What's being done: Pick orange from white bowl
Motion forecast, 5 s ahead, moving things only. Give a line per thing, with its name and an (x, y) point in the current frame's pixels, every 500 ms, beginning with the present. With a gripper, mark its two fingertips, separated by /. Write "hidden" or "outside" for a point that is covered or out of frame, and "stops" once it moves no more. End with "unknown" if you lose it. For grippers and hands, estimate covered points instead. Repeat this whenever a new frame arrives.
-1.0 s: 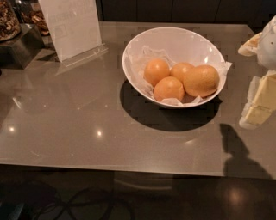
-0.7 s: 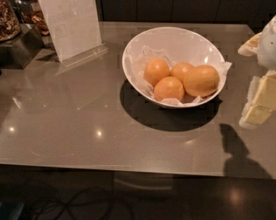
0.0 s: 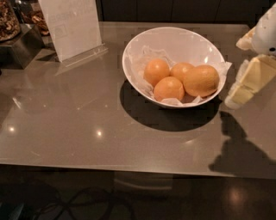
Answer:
robot gripper with yellow fingers: (231, 105)/(238, 45) (221, 91)/(233, 42) (216, 86)/(229, 43) (204, 90)/(214, 50) (194, 94)/(203, 58) (195, 97)/(204, 63) (197, 99)/(205, 66) (196, 97)/(204, 70) (196, 95)/(203, 72) (198, 94)/(205, 70) (199, 92)/(207, 68)

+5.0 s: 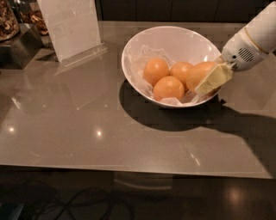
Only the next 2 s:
robot gripper with yellow fingers: (199, 92)/(207, 68) (201, 92)/(209, 66) (199, 92)/(207, 66) (201, 92)/(209, 64) (203, 92)/(211, 63)

